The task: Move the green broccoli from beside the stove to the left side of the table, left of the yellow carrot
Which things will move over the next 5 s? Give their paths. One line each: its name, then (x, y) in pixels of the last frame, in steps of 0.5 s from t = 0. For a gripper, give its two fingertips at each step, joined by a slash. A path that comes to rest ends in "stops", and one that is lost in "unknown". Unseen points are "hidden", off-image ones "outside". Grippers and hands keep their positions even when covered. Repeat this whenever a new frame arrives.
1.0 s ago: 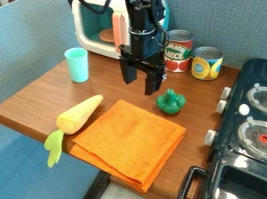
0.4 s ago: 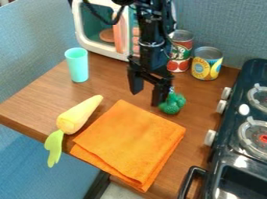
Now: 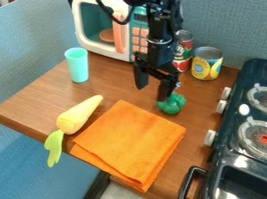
green toy broccoli: (171, 102) (171, 102) (171, 102) (171, 103) (160, 99) (122, 93) (79, 94) (45, 96) (44, 99) stops
black robot gripper: (141, 88)/(161, 100) (158, 88)/(179, 101) (158, 92)/(179, 104) (164, 96)/(173, 101) (150, 91)/(158, 96) (111, 85)/(119, 89) (69, 87)/(78, 91) (35, 89)/(44, 93) (34, 91)/(44, 94) (31, 87)/(45, 91) (27, 78)/(47, 85)

